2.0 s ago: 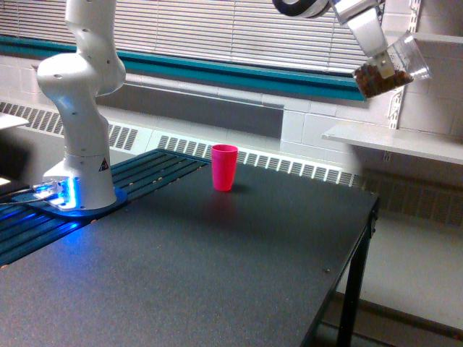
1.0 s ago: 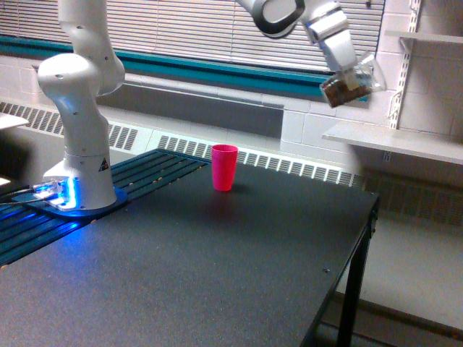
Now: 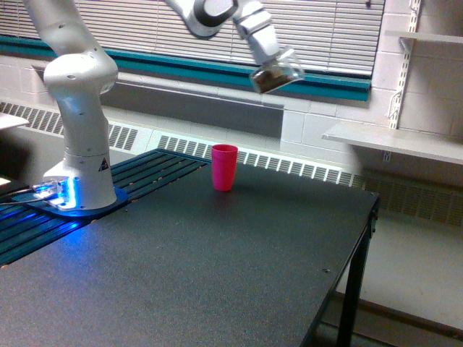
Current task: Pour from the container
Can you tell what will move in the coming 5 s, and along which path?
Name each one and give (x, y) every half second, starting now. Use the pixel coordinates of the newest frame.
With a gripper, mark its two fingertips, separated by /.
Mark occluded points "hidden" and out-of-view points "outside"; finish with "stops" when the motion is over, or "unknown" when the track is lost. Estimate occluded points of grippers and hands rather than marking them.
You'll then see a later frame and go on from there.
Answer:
clear plastic cup: (278, 72) (240, 93) (237, 96) (237, 99) (239, 100) (236, 102) (226, 104) (211, 107) (209, 108) (212, 109) (216, 111)
brown snack pieces: (269, 82) (232, 100) (230, 104) (229, 106) (232, 106) (230, 108) (219, 109) (204, 112) (203, 112) (207, 113) (210, 114)
gripper: (278, 78)/(277, 78) (241, 96)/(241, 96) (233, 104)/(233, 104) (236, 103)/(236, 102) (238, 105)/(239, 104) (236, 107)/(237, 107) (225, 107)/(227, 107) (207, 111)/(208, 110) (207, 112)/(209, 111) (213, 114)/(215, 113) (216, 114)/(218, 113)

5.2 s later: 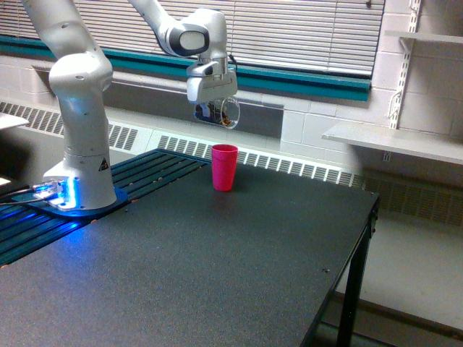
clear plastic cup: (217, 111) (215, 113) (213, 116) (211, 118) (211, 119) (212, 119) (213, 119) stops
brown snack pieces: (212, 115) (210, 117) (209, 120) (208, 122) (209, 124) (210, 126) (212, 128) (216, 132) (220, 137) (221, 139) (223, 141)
gripper: (215, 114)/(217, 114) (213, 115)/(214, 114) (210, 118)/(212, 118) (208, 121)/(210, 120) (208, 122)/(210, 121) (208, 122)/(210, 121) (209, 122)/(211, 122) stops

